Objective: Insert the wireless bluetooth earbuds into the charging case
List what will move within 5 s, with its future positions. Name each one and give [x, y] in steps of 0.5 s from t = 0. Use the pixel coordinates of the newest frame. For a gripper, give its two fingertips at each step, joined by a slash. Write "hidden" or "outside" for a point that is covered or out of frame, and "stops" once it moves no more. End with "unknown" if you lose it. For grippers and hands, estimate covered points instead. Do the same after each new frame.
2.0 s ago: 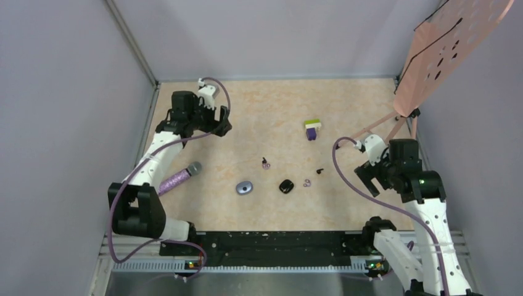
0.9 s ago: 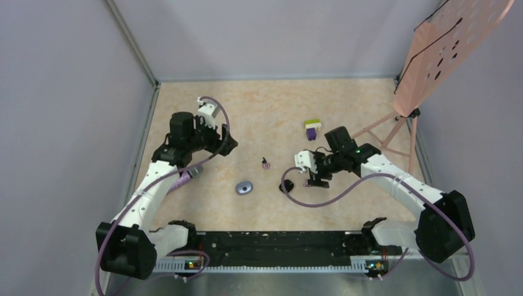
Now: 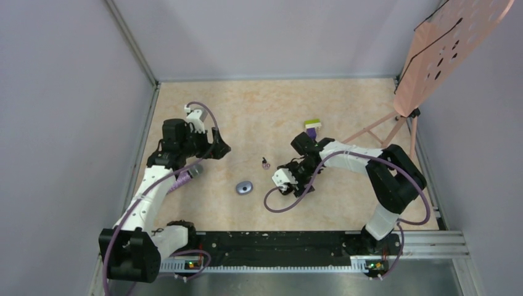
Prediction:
black charging case: [286, 187] [284, 181] [282, 166] [276, 156] [268, 155] [269, 153] [269, 154] [268, 159] [264, 156] [265, 150] [264, 146]
robot's left gripper: [212, 147]/[229, 149] [213, 146]/[229, 148] [221, 140]/[234, 154] [247, 143]/[246, 160] [267, 147]/[263, 160] [269, 150]/[267, 155] [269, 150]/[268, 155] [264, 157]/[264, 163] [259, 154]/[260, 160] [260, 149]/[261, 154] [262, 143]/[264, 148]
robot's right gripper: [297, 196]/[286, 180] [292, 194]/[285, 183] [288, 175]/[286, 167] [282, 163]/[279, 154] [274, 160]/[270, 152] [276, 160]/[272, 151] [276, 159]/[271, 146] [273, 150]/[269, 128] [269, 129]/[270, 112] [275, 147]/[273, 129] [270, 145]/[269, 135]

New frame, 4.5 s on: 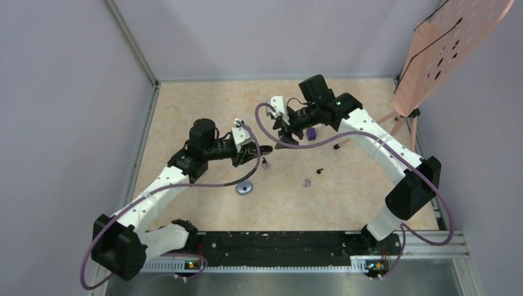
robot's left gripper: [260, 149]/[262, 154] [262, 142]/[264, 148] [260, 136]/[265, 149] [260, 140]/[265, 152] [264, 143]/[265, 146] [265, 141]/[266, 145] [266, 144]/[267, 149] [266, 147]/[268, 151] [267, 147]/[268, 151] [268, 144]/[269, 148] [268, 142]/[269, 146]
robot's right gripper: [275, 147]/[273, 130] [270, 145]/[269, 136] [268, 141]/[268, 139] [269, 140]/[269, 139] [269, 142]/[270, 140] [271, 139]/[272, 136] [275, 127]/[278, 122] [274, 130]/[281, 116] [271, 142]/[272, 129] [271, 143]/[271, 136] [270, 144]/[271, 136]

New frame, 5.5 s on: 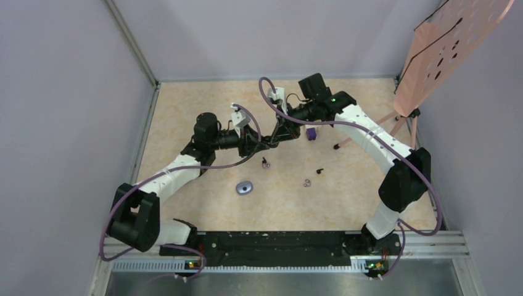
black charging case: [270, 141] [270, 139] [270, 139] [271, 139] [271, 139] [266, 135] [251, 129] [245, 130] [243, 129] stops
robot's left gripper: [268, 141]/[270, 145] [268, 137]/[270, 144] [269, 139]/[271, 145] [270, 140]/[271, 144] [270, 142]/[271, 146] [268, 141]/[269, 145] [251, 134]/[253, 137] [245, 136]/[247, 139] [242, 135]/[244, 138] stops
robot's right gripper: [271, 140]/[271, 139] [272, 137]/[272, 136] [271, 136]/[271, 135] [271, 137]/[272, 132] [275, 127]/[278, 121] [283, 126]/[286, 118] [311, 165]/[312, 160] [318, 169]/[319, 165] stops

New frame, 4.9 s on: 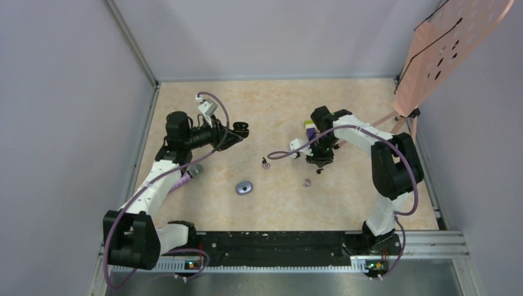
black charging case: [240, 129] [239, 129] [239, 129] [240, 129] [245, 127] [255, 99] [256, 96] [256, 93] [254, 90] [253, 88] [252, 86]
black earbud: [320, 171] [320, 171] [320, 171] [314, 165] [291, 129] [270, 86] [263, 85] [259, 84] stops
robot's left gripper: [239, 135]/[242, 137] [239, 135]/[241, 137] [238, 135]/[241, 137] [238, 135]/[241, 137] [244, 133]/[246, 135] [255, 104]/[257, 107] [256, 102]/[258, 105] [256, 100]/[258, 103] [255, 95]/[258, 98] stops
robot's right gripper: [320, 167]/[318, 162] [321, 171]/[318, 166] [319, 174]/[317, 170] [318, 174]/[317, 172] [290, 131]/[291, 129] [269, 84]/[270, 82] [265, 80]/[266, 79] [260, 82]/[261, 81] stops

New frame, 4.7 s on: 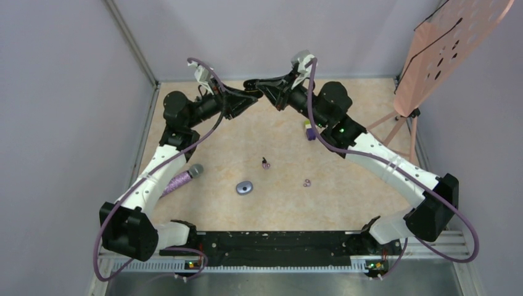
black charging case: [253, 87] [251, 84] [250, 83] [251, 87] [253, 98] [253, 101] [253, 102] [253, 102] [244, 97] [227, 92] [214, 91]
black earbud: [257, 85] [255, 83] [254, 83] [254, 87] [256, 98] [256, 101] [256, 102] [256, 102] [247, 97] [230, 92] [217, 91]
robot's left gripper: [254, 94]/[256, 97] [252, 91]/[254, 93] [251, 88]/[253, 90] [251, 93]/[254, 96] [253, 103]/[254, 107] [253, 107]/[254, 111] [252, 108]/[254, 112] [253, 109]/[254, 113] [249, 104]/[251, 108] [222, 97]/[226, 98] [215, 98]/[219, 99]
robot's right gripper: [258, 82]/[259, 81] [258, 80]/[260, 79] [250, 87]/[264, 79] [270, 94]/[282, 76] [262, 102]/[269, 87] [261, 103]/[266, 90] [259, 102]/[265, 90] [256, 105]/[262, 92] [272, 93]/[279, 77] [277, 135]/[282, 130] [259, 149]/[267, 145]

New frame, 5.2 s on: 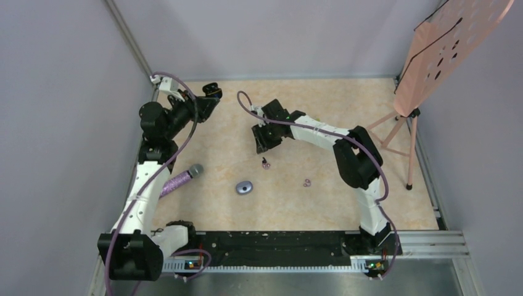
black earbud: [264, 160] [264, 160] [265, 161] [271, 165] [287, 173] stops
small purple ring: [266, 166] [266, 166] [267, 166] [274, 169] [292, 175] [294, 177] stops
robot's right gripper: [258, 153]/[264, 150] [259, 159]/[264, 156] [262, 160]/[266, 157] [268, 163]/[270, 161] [284, 173]/[283, 171] [282, 166]/[281, 157] [285, 176]/[285, 175] [292, 173]/[292, 172] stops

